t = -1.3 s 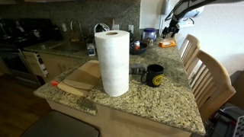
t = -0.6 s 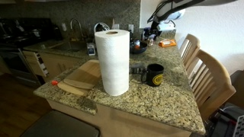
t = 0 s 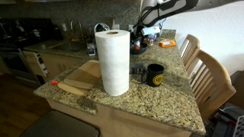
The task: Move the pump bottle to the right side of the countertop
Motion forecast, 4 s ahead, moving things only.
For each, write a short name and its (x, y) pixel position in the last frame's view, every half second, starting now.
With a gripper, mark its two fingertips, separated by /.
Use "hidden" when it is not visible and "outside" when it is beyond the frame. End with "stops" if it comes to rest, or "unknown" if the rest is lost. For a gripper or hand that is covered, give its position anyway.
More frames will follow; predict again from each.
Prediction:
dark bowl: (138, 48) (138, 48) (138, 48) (138, 48) (138, 48) (139, 48) (140, 47) (142, 47) (143, 46)
small white and orange bottle: (137, 45) (137, 45) (137, 45) (137, 45) (137, 45) (138, 46) (140, 46) (141, 45) (142, 45)
gripper: (141, 42)/(133, 44) (143, 42)/(134, 44) (145, 42)/(136, 44) (144, 41)/(135, 42) (143, 40)/(134, 42) (145, 49)/(137, 51) (148, 47)/(140, 48) stops

